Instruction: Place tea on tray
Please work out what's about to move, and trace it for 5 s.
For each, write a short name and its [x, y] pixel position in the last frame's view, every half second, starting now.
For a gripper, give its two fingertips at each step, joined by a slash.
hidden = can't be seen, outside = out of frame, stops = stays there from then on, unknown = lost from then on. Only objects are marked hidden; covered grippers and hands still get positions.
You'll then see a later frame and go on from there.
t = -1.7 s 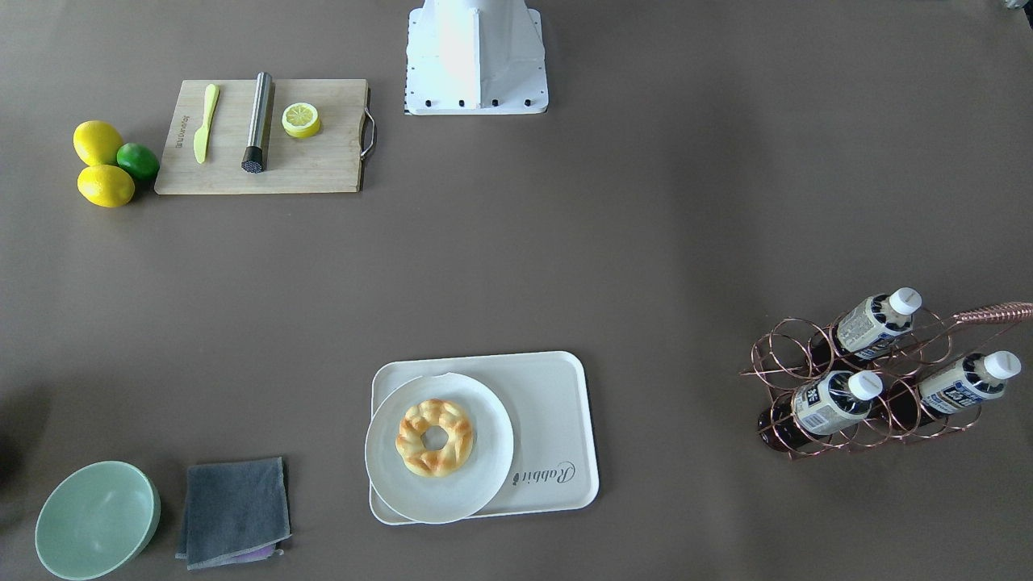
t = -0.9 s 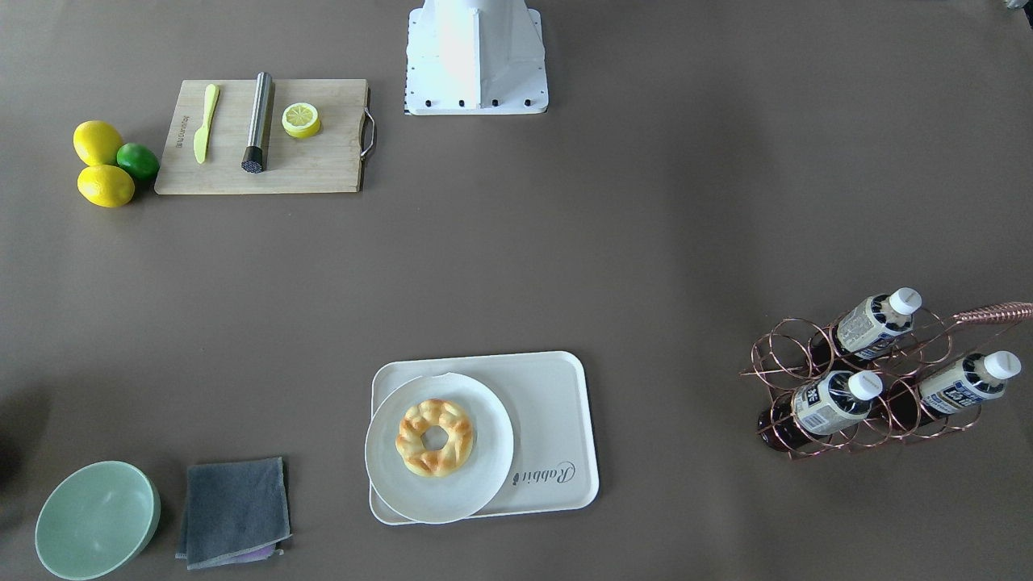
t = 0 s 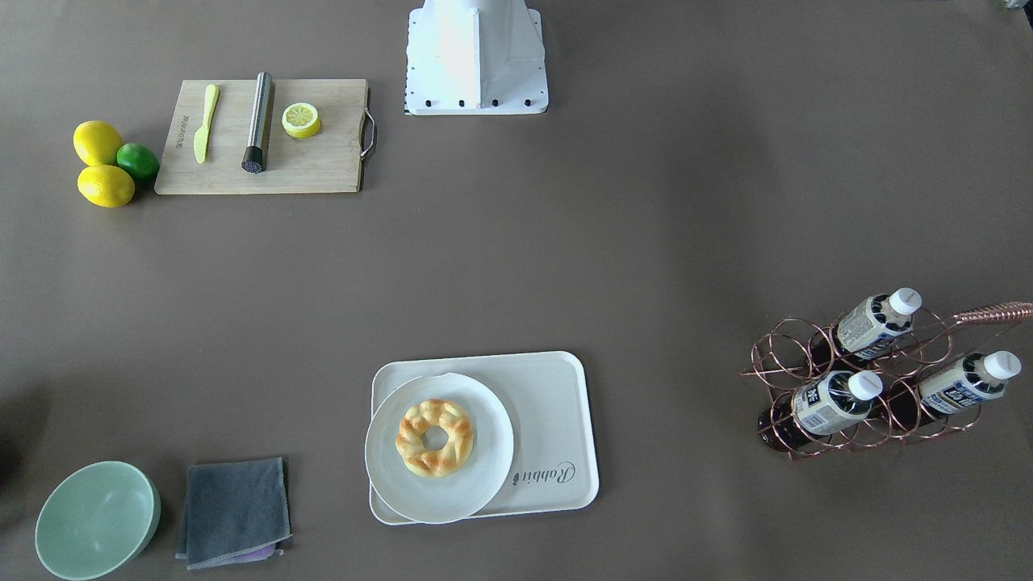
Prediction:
robot's left gripper: outside outside outside outside outside outside [1012, 221]/[952, 226] [985, 273]/[920, 278] [956, 289]/[891, 294] [929, 297]/[873, 300] [910, 302]/[886, 303]

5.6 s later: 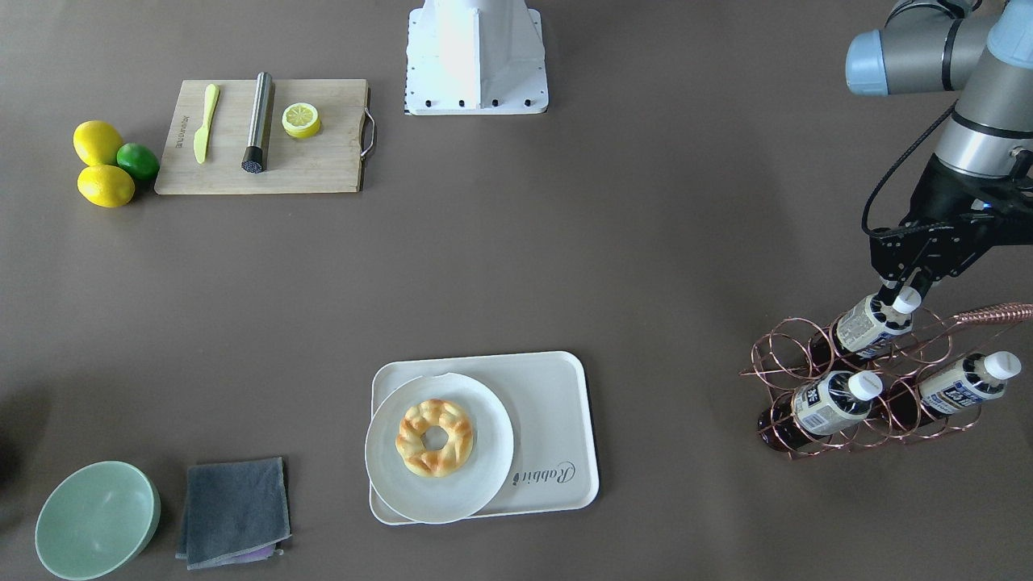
dark tea bottle with white cap: [863, 329] [902, 297] [941, 264] [838, 255] [707, 249] [574, 241] [527, 220] [495, 205] stops
robot's left gripper: [938, 295]/[913, 295] outside/[1014, 259] outside/[1020, 207] [921, 207]/[890, 206] [693, 207]/[663, 206] [564, 196]/[538, 196] [522, 176]/[497, 175] [509, 172]/[486, 171] stops

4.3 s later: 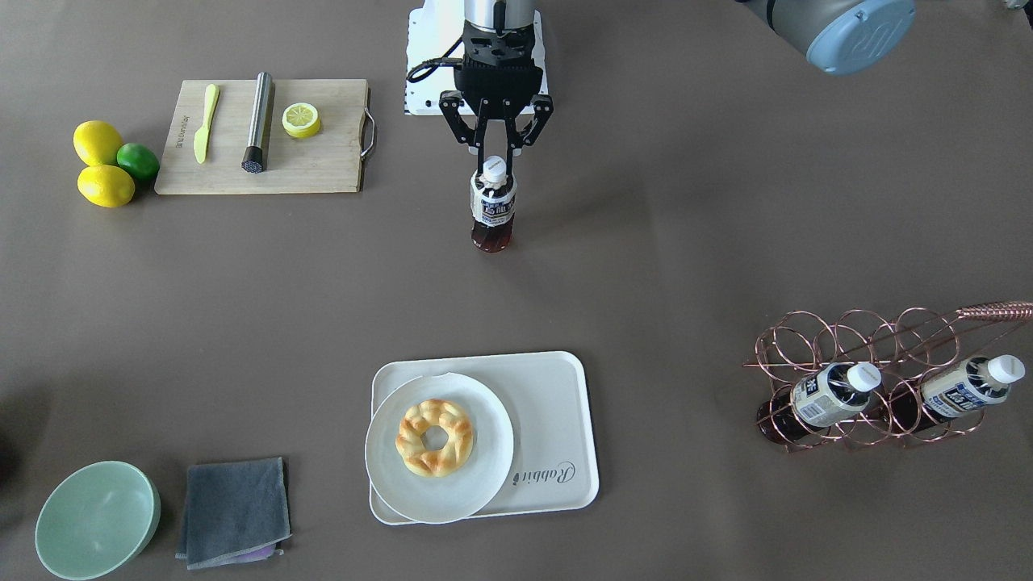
robot's left gripper: [506, 175]/[483, 175] [505, 177]/[481, 176] [503, 173]/[480, 171] [507, 171]/[476, 170] [524, 165]/[472, 161] [602, 180]/[539, 177] [693, 201]/[623, 197] [799, 204]/[724, 200] [896, 192]/[820, 187] [907, 190]/[830, 186] [907, 188]/[831, 186]
robot's right gripper: outside outside outside outside outside [204, 187]/[138, 200] [406, 151]/[335, 160] [494, 153]/[424, 160] [519, 174]/[456, 177] [506, 181]/[469, 183] [505, 175]/[481, 176]

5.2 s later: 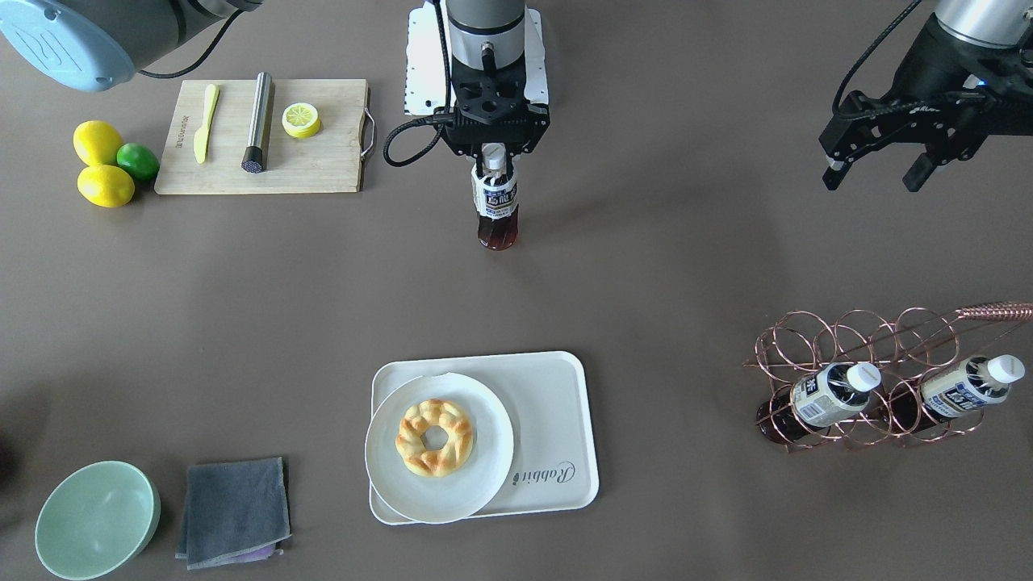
dark tea bottle with white cap: [496, 200] [518, 263] [538, 323] [545, 359] [552, 395] [557, 409] stops
robot's left gripper: [915, 182]/[840, 181] [989, 152]/[919, 150] outside/[1011, 122] outside/[1031, 115] outside/[1027, 120] outside/[1022, 122] outside/[1022, 123] outside/[1019, 116] outside/[1031, 100] outside outside/[1029, 132]
robot's right gripper: [507, 174]/[483, 175] [511, 218]/[484, 219] [561, 322]/[531, 323] [574, 383]/[545, 384] [572, 395]/[543, 396] [575, 395]/[544, 396] [597, 390]/[535, 392] [600, 346]/[510, 351] [341, 314]/[247, 330] outside outside

